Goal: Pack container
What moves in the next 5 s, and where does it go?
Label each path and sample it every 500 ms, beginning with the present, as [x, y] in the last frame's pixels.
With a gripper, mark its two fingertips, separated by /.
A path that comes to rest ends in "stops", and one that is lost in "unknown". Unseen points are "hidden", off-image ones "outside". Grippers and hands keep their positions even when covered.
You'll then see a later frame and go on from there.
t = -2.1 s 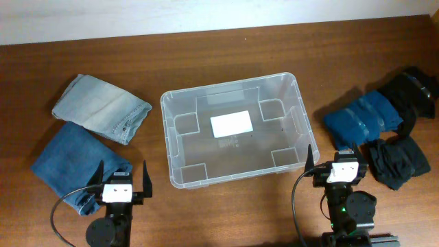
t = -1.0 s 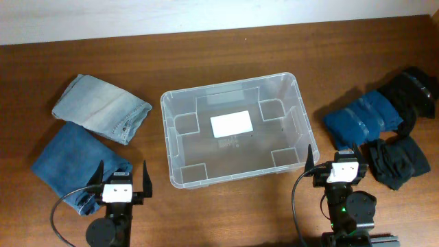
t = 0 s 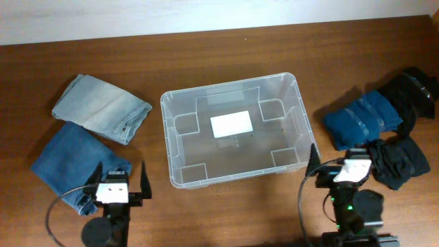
rolled blue garment: [362, 119] [362, 119] [359, 118] [356, 116] [353, 115] [353, 106] [305, 92] [222, 123] [203, 141] [207, 142] [207, 142]
robot's left gripper: [104, 162]/[143, 162] [84, 142]/[129, 142] [86, 139]/[130, 139] [86, 139]/[130, 139] [86, 139]/[130, 139] [86, 139]/[130, 139] [89, 144]/[132, 145] [89, 154]/[129, 148] [92, 155]/[131, 149] stops
robot's right gripper: [312, 145]/[349, 145] [329, 107]/[371, 111] [378, 115]/[403, 137] [356, 115]/[372, 136] [348, 112]/[356, 122] [349, 113]/[353, 119] [314, 85]/[324, 83] [211, 131]/[219, 127] [195, 147]/[222, 137] [302, 82]/[337, 90] [397, 142]/[409, 173]

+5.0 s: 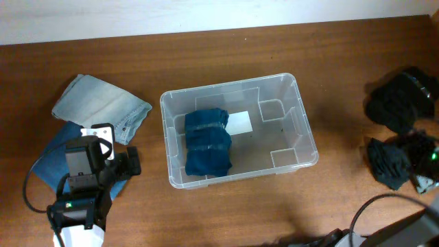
small black rolled garment: [398, 161] [398, 161] [379, 141] [346, 105] [310, 106] [272, 130] [250, 144] stops
large black rolled garment: [402, 100] [402, 100] [402, 100] [402, 100] [402, 100] [402, 100] [402, 100] [402, 100] [402, 100] [398, 100] [378, 96]
robot's right gripper: [397, 142]/[409, 173] [398, 151]/[407, 181] [389, 154]/[389, 155] [375, 114]/[375, 114] [272, 118]/[272, 118] [253, 143]/[255, 142] [288, 81]/[324, 76] [405, 93]/[426, 118] [408, 98]/[423, 121] [406, 97]/[411, 107] [387, 102]/[387, 103]

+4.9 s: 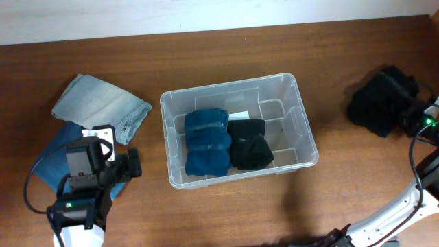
large black rolled garment: [383, 101] [359, 76] [283, 115] [275, 127] stops
robot's left gripper: [96, 158]/[133, 152] [96, 158]/[134, 152] [96, 158]/[134, 152] [96, 158]/[134, 152] [96, 158]/[134, 152] [96, 158]/[134, 153] [98, 158]/[135, 152] [43, 191]/[72, 160] [35, 204]/[50, 171] [61, 180]/[74, 162] [72, 171]/[73, 168]
robot's right gripper: [391, 104]/[391, 104] [365, 67]/[365, 67] [281, 107]/[281, 107] [258, 122]/[285, 118] [262, 122]/[272, 116] [267, 153]/[282, 147] [256, 122]/[287, 110] [263, 115]/[296, 101] [263, 115]/[296, 101] [272, 110]/[306, 99] [272, 110]/[305, 100]

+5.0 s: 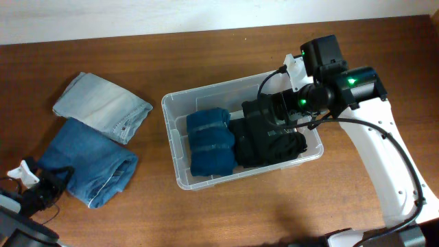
folded dark blue jeans: [87, 162] [68, 152] [146, 106] [210, 104] [256, 102] [269, 108] [272, 123] [269, 125] [266, 125] stops
robot's left gripper: [72, 171]/[73, 168] [54, 154]/[56, 151] [130, 107]/[134, 108] [217, 97]/[222, 98] [244, 96]/[248, 95] [255, 104]/[259, 102] [259, 117]/[264, 115] [237, 115]/[265, 111] [230, 110]/[244, 114] [246, 134]/[247, 134] [146, 101]/[183, 99]
robot's right gripper: [272, 110]/[305, 100] [304, 91]/[343, 90] [349, 86]/[389, 97] [348, 90]/[388, 101] [348, 91]/[388, 102] [345, 91]/[383, 102] [346, 93]/[385, 105] stops

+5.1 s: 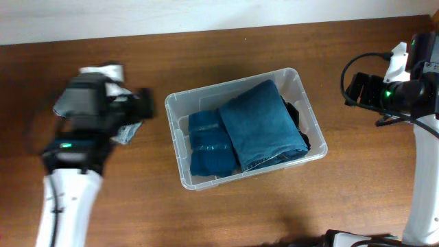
folded light blue jeans: [102, 107] [102, 107] [107, 103] [113, 99] [126, 94] [180, 99] [219, 118] [224, 121] [219, 121] [226, 111] [254, 91]
robot's left gripper: [112, 101]/[149, 93] [76, 137]/[94, 112] [91, 124]/[102, 103] [109, 111]/[109, 110] [100, 80]/[101, 79] [181, 110]/[183, 110] [212, 117]/[214, 118] [211, 121]/[213, 122] [195, 126]/[198, 126] [206, 97]/[208, 99] [241, 98]/[243, 99]

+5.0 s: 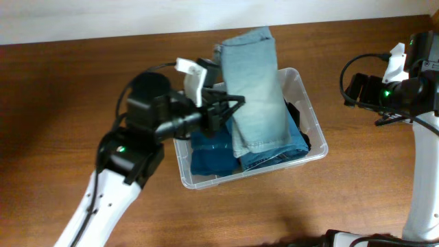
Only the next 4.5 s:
rolled blue garment: [212, 142] [212, 142] [212, 143] [212, 144] [213, 146] [215, 150] stops
folded light blue jeans: [254, 91] [253, 119] [233, 128] [224, 131] [226, 133] [229, 137] [225, 137] stops
robot's left gripper: [241, 98]/[243, 99] [235, 117]/[238, 118] [203, 136]/[210, 136] [180, 128]/[213, 129] [215, 118]/[215, 118] [244, 151]/[244, 151] [154, 101]/[191, 104] [97, 115]/[135, 106] [88, 156]/[128, 145] [98, 196]/[137, 185]
robot's right gripper: [346, 94]/[384, 106] [346, 94]/[384, 106] [346, 94]/[384, 106] [346, 94]/[384, 106] [344, 94]/[382, 106] [344, 94]/[382, 106] [318, 86]/[356, 88] [303, 89]/[341, 86] [310, 144]/[349, 141] [306, 160]/[342, 157]

